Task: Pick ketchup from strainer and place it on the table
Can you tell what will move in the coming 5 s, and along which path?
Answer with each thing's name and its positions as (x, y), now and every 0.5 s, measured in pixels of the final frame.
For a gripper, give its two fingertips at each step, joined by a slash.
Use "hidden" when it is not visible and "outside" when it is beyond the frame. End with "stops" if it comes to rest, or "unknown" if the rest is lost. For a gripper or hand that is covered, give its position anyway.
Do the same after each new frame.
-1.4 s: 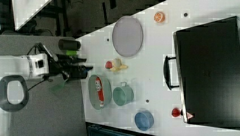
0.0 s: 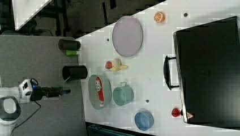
red ketchup bottle: (99, 91) (99, 91) (99, 91) (99, 91) (99, 91) (91, 91) (83, 91) (75, 91) (76, 82) (89, 70) (106, 69)
robot gripper: (70, 91)/(63, 89) (81, 91)/(75, 90) (92, 91)/(86, 91) (98, 91)/(93, 91) (102, 91)/(99, 91) (95, 91)/(92, 91) (87, 92)/(84, 92) (80, 93)/(76, 92) (82, 83)/(78, 83) (96, 72)/(92, 72) (112, 72)/(108, 72)

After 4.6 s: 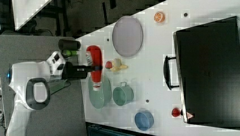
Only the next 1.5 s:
red ketchup bottle: (94, 66) (110, 70) (126, 74) (142, 78)
robot gripper: (102, 68)/(97, 68) (116, 73)/(112, 73) (130, 78)/(126, 78) (144, 83)/(140, 82)

